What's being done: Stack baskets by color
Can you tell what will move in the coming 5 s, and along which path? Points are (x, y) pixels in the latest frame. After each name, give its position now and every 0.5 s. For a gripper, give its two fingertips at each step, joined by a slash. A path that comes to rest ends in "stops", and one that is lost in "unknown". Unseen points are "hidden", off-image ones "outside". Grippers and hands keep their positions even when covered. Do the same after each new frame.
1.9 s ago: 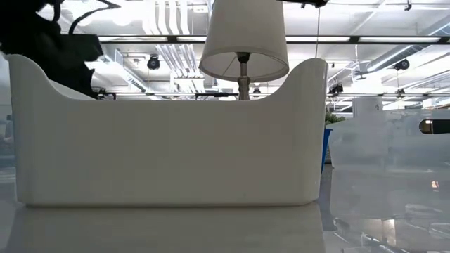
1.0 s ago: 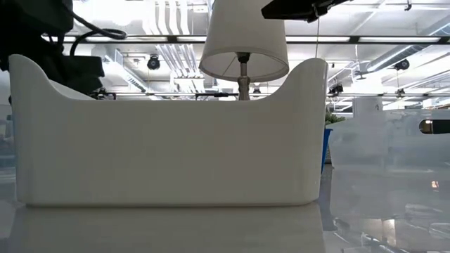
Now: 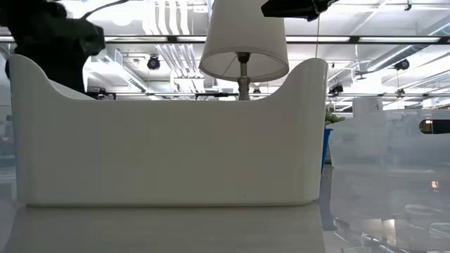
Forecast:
clear plastic basket: (49, 139) (50, 140) (52, 142) (53, 143) (53, 143) (53, 143) (53, 143) (53, 143) (53, 132) (91, 62) (109, 20)
robot's left gripper: (75, 114)/(83, 109) (69, 130)/(79, 130) (78, 144)/(80, 145) (81, 126)/(81, 126) (103, 56)/(103, 56) (79, 97)/(79, 96) (78, 133)/(77, 133) (76, 148)/(75, 151) (77, 141)/(76, 142) (97, 36)/(97, 36) outside
robot's right gripper: (260, 11)/(261, 14) (260, 13)/(262, 16) (262, 17)/(263, 21) (265, 24)/(266, 26) (265, 26)/(266, 29) (267, 30)/(268, 33) (266, 29)/(267, 32) (266, 29)/(268, 33) (267, 29)/(268, 33) (262, 17)/(262, 22) outside

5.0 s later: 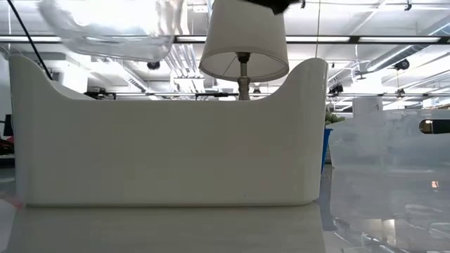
clear plastic basket: (109, 20) (60, 0) (62, 5) (64, 20) (68, 19) (75, 19) (86, 20) (123, 30) (146, 30) (179, 41) (156, 44)
robot's left gripper: outside outside outside outside outside outside outside outside (107, 17)/(90, 14) (107, 34)/(112, 38) (97, 29)/(104, 29)
robot's right gripper: outside outside outside outside outside outside outside outside outside (156, 23)/(156, 23) (132, 26)/(132, 26)

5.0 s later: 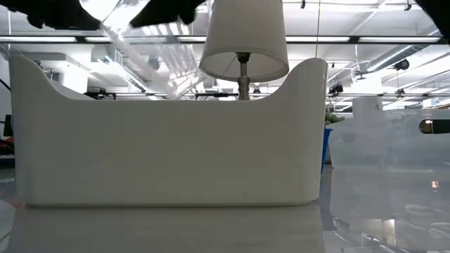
clear plastic basket: (156, 44) (140, 66) (130, 79) (120, 91) (113, 100) (115, 103) stops
robot's left gripper: (97, 29)/(104, 29) (98, 16)/(103, 12) (102, 8)/(105, 3) (105, 9)/(108, 4) (113, 13)/(117, 10) (118, 17)/(121, 13) (118, 17)/(122, 12) (126, 16)/(130, 10) (141, 10)/(146, 4) (143, 1)/outside (150, 43)/(155, 36)
robot's right gripper: (132, 26)/(132, 26) (114, 57)/(114, 57) (109, 87)/(109, 87) (108, 90)/(110, 87) (108, 92)/(111, 87) (106, 84)/(112, 78) (133, 71)/(136, 69) (177, 72)/(175, 73) (210, 66)/(205, 69) (231, 51)/(228, 54) (264, 11)/(260, 15)

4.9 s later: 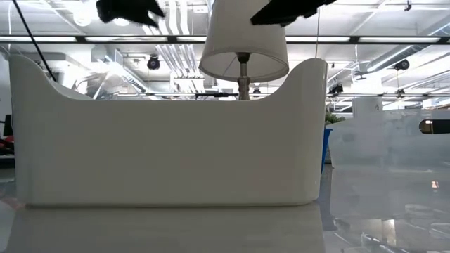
clear plastic basket: (118, 104) (118, 103) (120, 101) (122, 98) (127, 91) (137, 95) (143, 111) (136, 113) (133, 113) (138, 108) (136, 108)
robot's left gripper: (157, 25)/(163, 16) (139, 78)/(144, 77) (135, 97)/(139, 98) (133, 97)/(133, 97) (121, 66)/(121, 66) (124, 75)/(124, 75) (118, 101)/(118, 101) (122, 95)/(116, 99) (136, 96)/(132, 99) (135, 102)/(134, 102) (107, 99)/(107, 99)
robot's right gripper: (254, 18)/(250, 21) (288, 8)/(283, 12) (289, 10)/(283, 14) (288, 10)/(283, 14) (288, 10)/(283, 14) (289, 11)/(284, 15) (285, 11)/(280, 15) stops

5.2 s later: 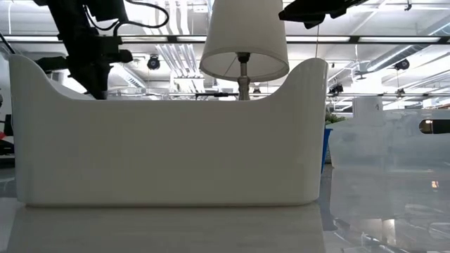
translucent plastic basket with handle slots: (401, 165) (401, 165) (401, 165) (401, 165) (401, 165) (401, 165) (401, 165) (401, 165) (401, 165) (401, 165) (399, 153)
robot's left gripper: (103, 101)/(103, 101) (104, 105)/(104, 105) (107, 106)/(104, 107) (110, 105)/(105, 107) (119, 99)/(115, 101) (116, 114)/(112, 116) (146, 88)/(145, 89) (153, 78)/(153, 78) stops
robot's right gripper: (282, 12)/(278, 16) (282, 11)/(278, 16) (282, 11)/(278, 16) (282, 11)/(278, 16) (283, 13)/(278, 18) (282, 15)/(278, 20) (266, 55)/(264, 62) (313, 90)/(316, 95) (374, 85)/(380, 90) (353, 104)/(365, 106) (358, 147)/(365, 143)

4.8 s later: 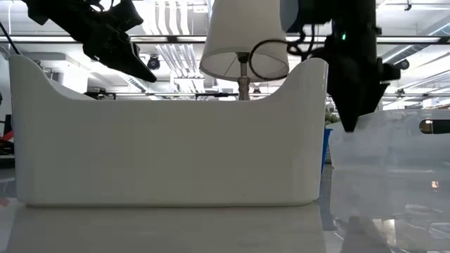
translucent plastic basket with handle slots: (401, 165) (396, 134) (378, 97) (337, 51) (225, 42) (167, 67) (137, 57) (144, 72) (146, 87) (146, 94) (146, 95)
robot's left gripper: (154, 78)/(153, 78) (154, 76)/(154, 76) (156, 71)/(155, 71) (145, 61)/(144, 61) (131, 32)/(132, 32) (110, 8)/(111, 6) (99, 1)/outside stops
robot's right gripper: (351, 134)/(362, 131) (362, 142)/(362, 141) (384, 92)/(384, 92) (340, 41)/(340, 41) (227, 32)/(227, 32) (166, 63)/(166, 63) (129, 48)/(129, 48) (132, 67)/(132, 67) (137, 78)/(139, 79) (133, 77)/(141, 79) (129, 76)/(142, 79)

